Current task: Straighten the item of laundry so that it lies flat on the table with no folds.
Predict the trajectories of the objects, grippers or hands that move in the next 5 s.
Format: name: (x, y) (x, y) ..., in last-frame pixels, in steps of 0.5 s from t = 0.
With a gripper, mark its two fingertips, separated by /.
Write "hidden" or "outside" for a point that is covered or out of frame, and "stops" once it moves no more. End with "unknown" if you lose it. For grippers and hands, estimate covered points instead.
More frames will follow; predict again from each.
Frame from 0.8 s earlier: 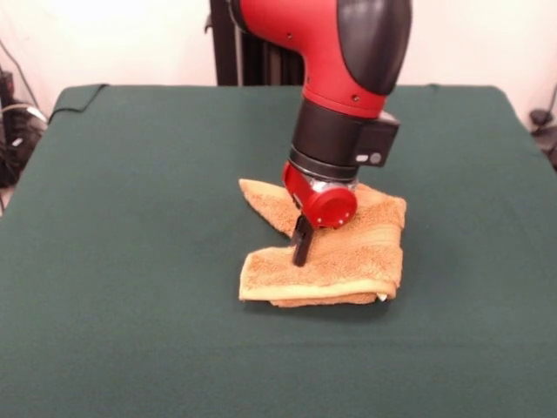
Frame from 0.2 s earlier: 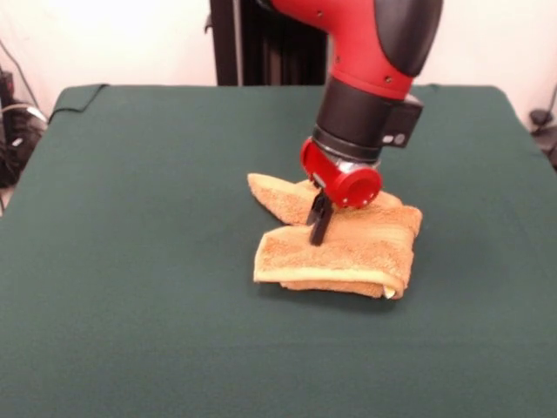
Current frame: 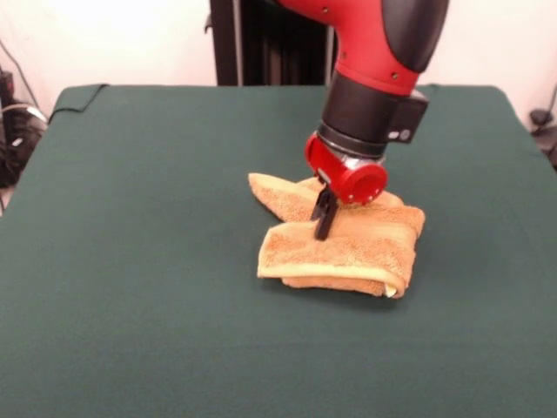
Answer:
orange towel: (344, 237) (352, 226) (358, 216) (364, 207) (369, 202) (367, 200) (370, 202) (369, 201) (371, 199) (376, 198) (397, 201)
gripper: (319, 234)/(319, 234) (339, 210)/(339, 210) (356, 190)/(356, 190) (377, 171)/(377, 171) (391, 158)/(391, 158) (388, 156)/(388, 156) (393, 158)/(393, 158) (391, 157)/(391, 157) (396, 152)/(396, 152) (413, 148)/(413, 148) (443, 151)/(443, 151)

